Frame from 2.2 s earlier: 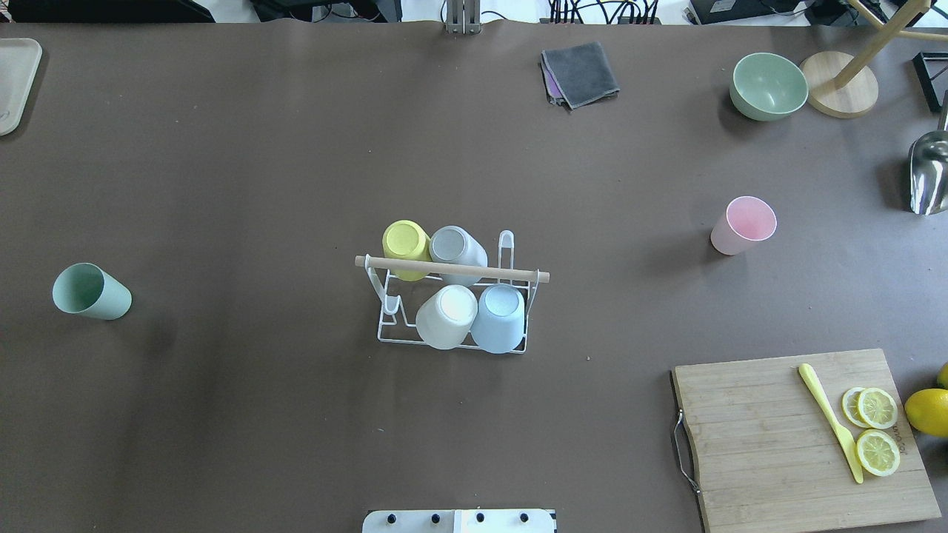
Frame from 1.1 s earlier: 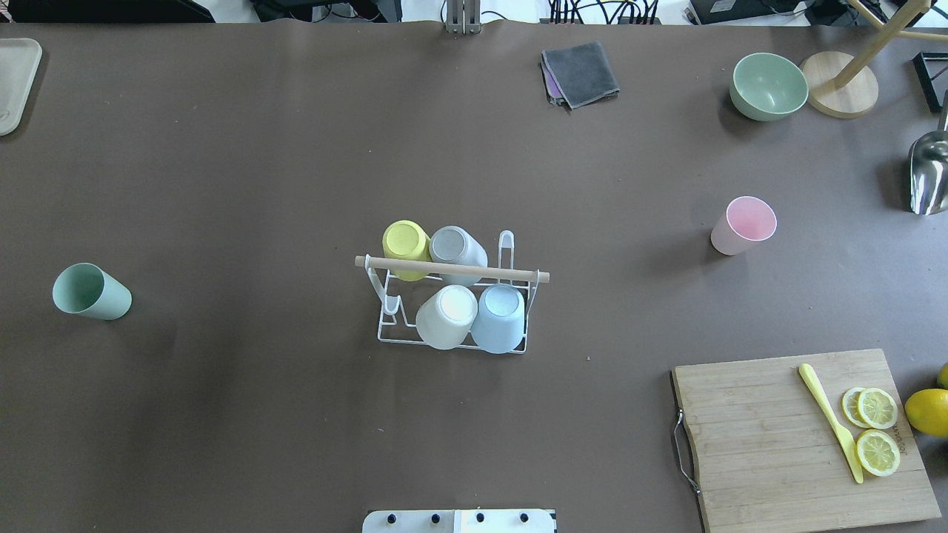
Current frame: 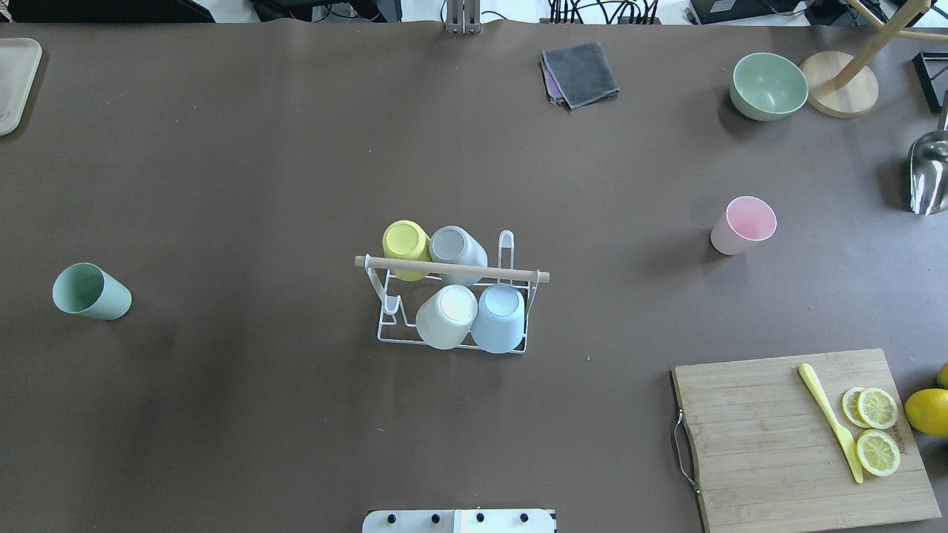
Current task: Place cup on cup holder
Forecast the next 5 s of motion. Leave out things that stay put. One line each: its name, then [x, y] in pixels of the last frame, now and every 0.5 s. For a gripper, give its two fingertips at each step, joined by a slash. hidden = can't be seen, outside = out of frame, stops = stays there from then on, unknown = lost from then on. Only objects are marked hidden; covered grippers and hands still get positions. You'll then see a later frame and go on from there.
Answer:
robot's left gripper: outside outside outside outside outside outside/[27, 186] [27, 186]/[83, 205] [45, 222]/[93, 243] [53, 231]/[101, 251] [60, 241]/[108, 261] [68, 246]/[115, 268]
robot's right gripper: outside outside outside outside outside [931, 163]/outside [863, 155]/[922, 152] [815, 142]/[874, 138] [766, 120]/[825, 117] [723, 119]/[776, 112] [716, 132]/[766, 123]

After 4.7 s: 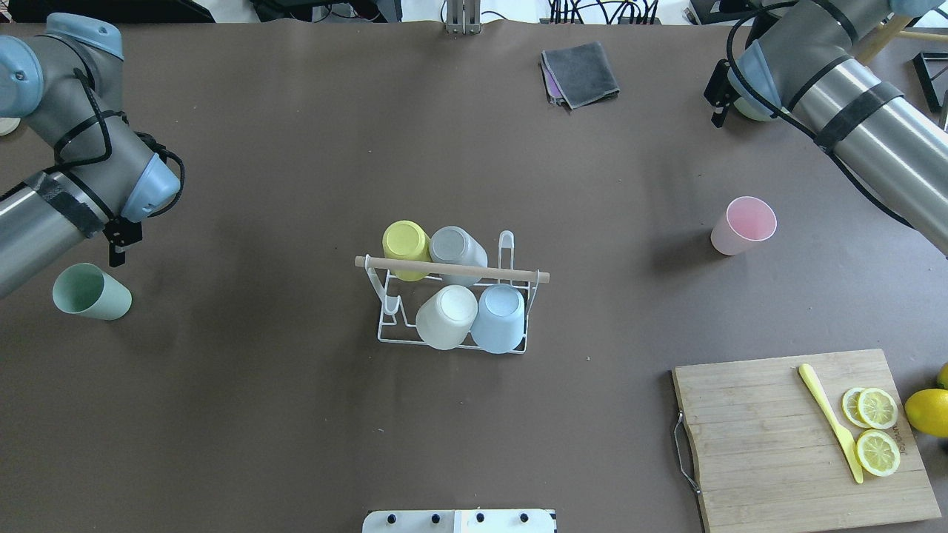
robot's left gripper: [64, 244]/[112, 265] [72, 249]/[119, 271] [83, 257]/[128, 279] [83, 263]/[126, 285] [82, 271]/[126, 293] [76, 277]/[120, 301] [74, 282]/[119, 306] [75, 287]/[119, 312] [71, 289]/[114, 315] stops
robot's right gripper: [717, 124]/[768, 116] [709, 140]/[759, 130] [694, 172]/[744, 162] [704, 190]/[753, 180] [705, 194]/[754, 183] [702, 202]/[750, 192] [697, 215]/[745, 204] [702, 221]/[749, 209] [700, 225]/[746, 211] [698, 231]/[744, 216] [704, 233]/[749, 217]

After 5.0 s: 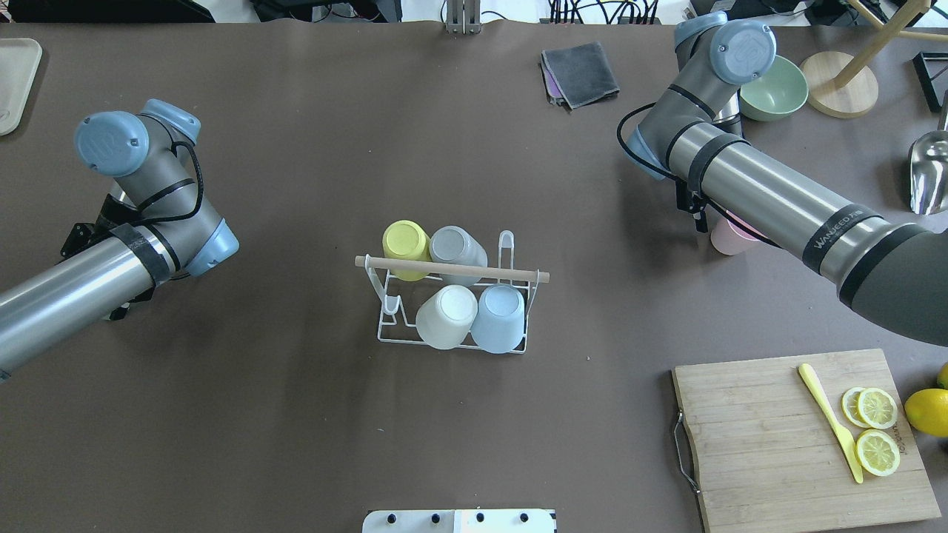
pink cup: [744, 225] [744, 225] [744, 225] [742, 225] [740, 213] [737, 196] [732, 141] [725, 108] [712, 104] [677, 109] [642, 114]
robot's left gripper: [68, 290]/[110, 319] [66, 290]/[107, 319] [68, 292]/[109, 321] [69, 293]/[110, 323] [70, 296]/[107, 323] [72, 300]/[100, 322] [81, 291]/[108, 313] [120, 253]/[152, 277] [172, 216]/[207, 240] [199, 195]/[235, 220] [219, 191]/[257, 213]
robot's right gripper: [704, 233]/[749, 217] [706, 235]/[751, 219] [708, 238]/[754, 222] [707, 243]/[752, 226] [717, 244]/[749, 232] [715, 219]/[748, 207] [705, 160]/[739, 148] [695, 123]/[727, 110] [675, 118]/[708, 104] [643, 115]/[675, 99] [615, 124]/[644, 107]

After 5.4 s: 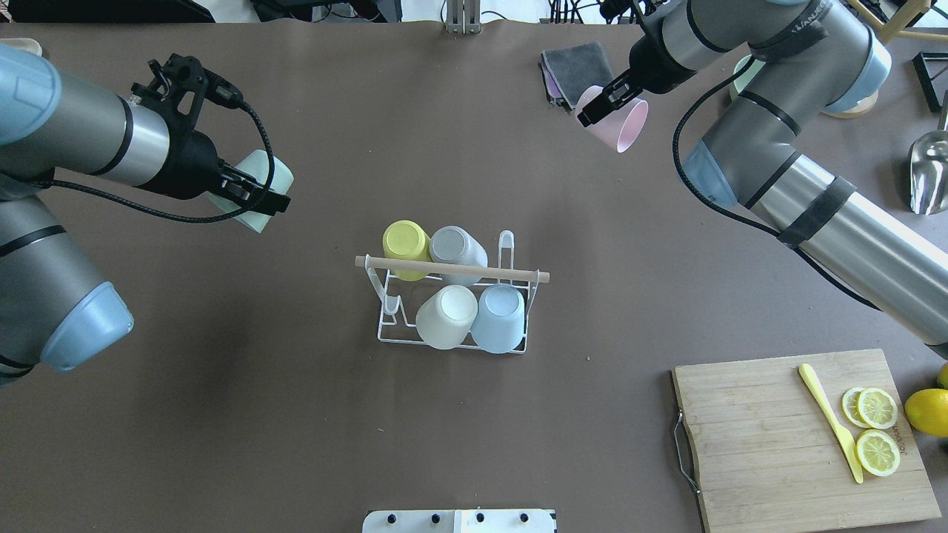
green cup: [252, 190] [278, 186] [304, 184] [339, 206] [368, 230] [369, 261] [371, 282] [374, 280] [377, 277] stops
pink cup: [612, 118] [602, 111] [591, 106] [574, 115] [556, 127] [536, 147] [522, 164] [518, 174] [515, 183] [511, 188] [503, 192]
robot's left gripper: [250, 184]/[283, 205] [254, 156]/[282, 182] [310, 170]/[341, 200] [325, 166]/[360, 203] [371, 220]/[410, 254] [365, 255]/[408, 285] [359, 259]/[404, 285] [356, 256]/[402, 281] [360, 254]/[405, 276] [368, 255]/[413, 277] [372, 257]/[417, 278]
robot's right gripper: [582, 120]/[609, 100] [567, 114]/[589, 89] [571, 106]/[590, 78] [556, 102]/[575, 76] [539, 123]/[555, 99] [520, 149]/[533, 121] [500, 169]/[514, 138] [490, 202]/[501, 169] [493, 209]/[502, 174] [492, 193]/[502, 158] [483, 195]/[493, 162]

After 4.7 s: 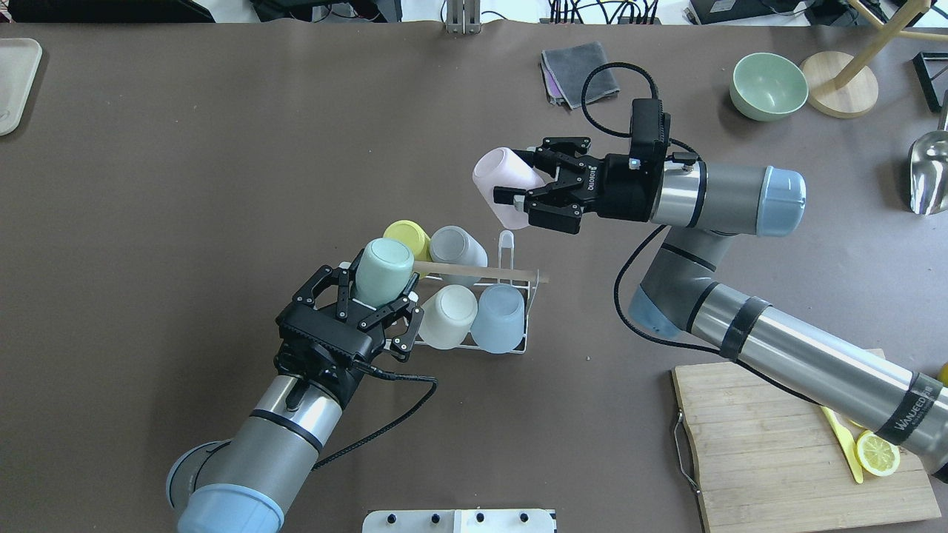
green cup: [381, 275] [387, 277] [388, 278] [390, 284] [397, 300] [396, 303] stops
pink cup: [508, 187] [499, 199] [498, 214] [502, 218] [505, 223] [505, 233] [505, 243] [506, 250] stops
robot's left gripper: [369, 255]/[415, 277] [374, 258]/[419, 279] [374, 258]/[419, 279] [374, 259]/[419, 279] [363, 261]/[424, 289] [362, 246]/[425, 275] [359, 205]/[421, 244] [308, 149]/[364, 190] [156, 112]/[213, 139] outside/[20, 106] outside
robot's right gripper: [486, 191]/[496, 157] [479, 202]/[489, 169] [479, 218]/[489, 184] [483, 223]/[492, 190] [487, 227]/[496, 193] [489, 229]/[497, 194] [494, 232]/[502, 197] [501, 239]/[511, 189] [526, 186]/[539, 139] [580, 97]/[607, 61] [650, 54]/[693, 36]

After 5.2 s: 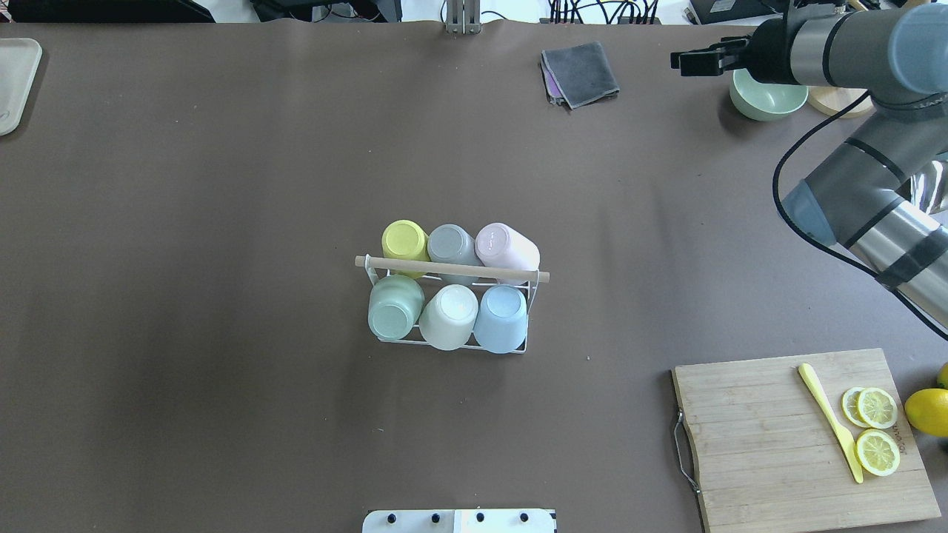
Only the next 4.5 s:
robot's right gripper: [671, 58]/[717, 44] [722, 111]/[776, 102] [817, 146]/[882, 142] outside outside outside stops

